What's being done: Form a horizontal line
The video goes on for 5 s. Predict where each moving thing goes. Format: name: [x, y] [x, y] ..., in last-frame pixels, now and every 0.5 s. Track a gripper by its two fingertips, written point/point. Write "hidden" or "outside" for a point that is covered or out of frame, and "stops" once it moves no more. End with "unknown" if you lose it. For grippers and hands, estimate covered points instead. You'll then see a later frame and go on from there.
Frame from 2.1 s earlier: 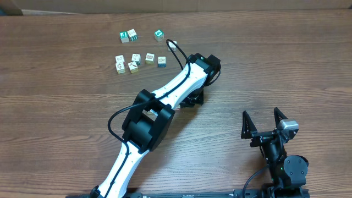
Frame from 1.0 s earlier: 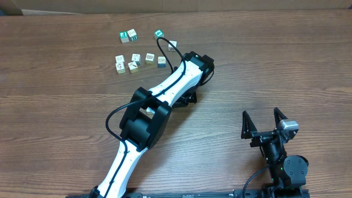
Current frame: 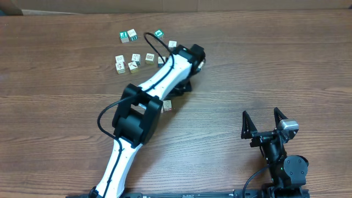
robot's left gripper: [170, 94]/[170, 94] [168, 92]/[168, 92] [168, 96]/[168, 96] [167, 99]/[167, 99] [167, 100]/[167, 100] [167, 100]/[167, 100] [168, 101]/[168, 101] [167, 100]/[167, 100] [176, 92]/[177, 92] [181, 103]/[181, 103] [177, 104]/[177, 104]

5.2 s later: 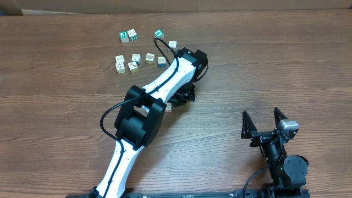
robot's left gripper: [174, 105]/[175, 105] [172, 105]/[173, 105] [171, 105]/[171, 105] [176, 100]/[176, 100] [148, 70]/[148, 70] [96, 78]/[98, 76] [82, 85]/[105, 68] stops

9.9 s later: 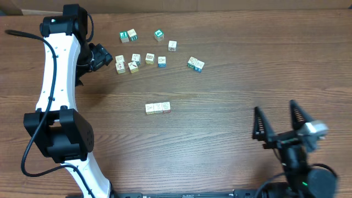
robot's right gripper: [257, 107]/[288, 101] [271, 50]/[308, 46] [234, 13]/[262, 17] outside/[249, 1] [196, 14]/[218, 12] [162, 43]/[182, 38] [169, 41]/[184, 39] [167, 43]/[180, 41] [170, 47]/[177, 46] [178, 42]/[182, 42] [196, 70]/[201, 69]

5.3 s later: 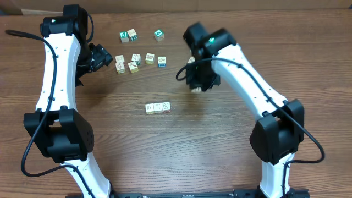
white wooden letter block: [196, 88] [191, 104] [191, 106] [193, 105] [193, 106] [193, 108] [193, 111] stops
robot's right gripper: [194, 90]/[199, 90] [189, 107]/[194, 107] [190, 106]/[194, 106] [193, 105]/[198, 105] [192, 106]/[197, 106] [191, 107]/[199, 107] [188, 107]/[203, 107] [185, 102]/[205, 102] [198, 95]/[222, 98] [212, 102]/[217, 103] [210, 101]/[214, 102]

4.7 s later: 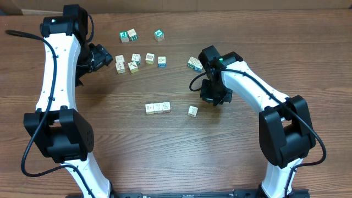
robot's right gripper: [211, 101]/[214, 102] [212, 103]/[213, 103] [210, 105]/[210, 105] [210, 106]/[210, 106] [210, 106]/[210, 106] [210, 106]/[210, 106] [211, 109]/[212, 109] [212, 109]/[212, 109] [213, 112]/[213, 112] [215, 116]/[215, 116] [215, 118]/[215, 118]

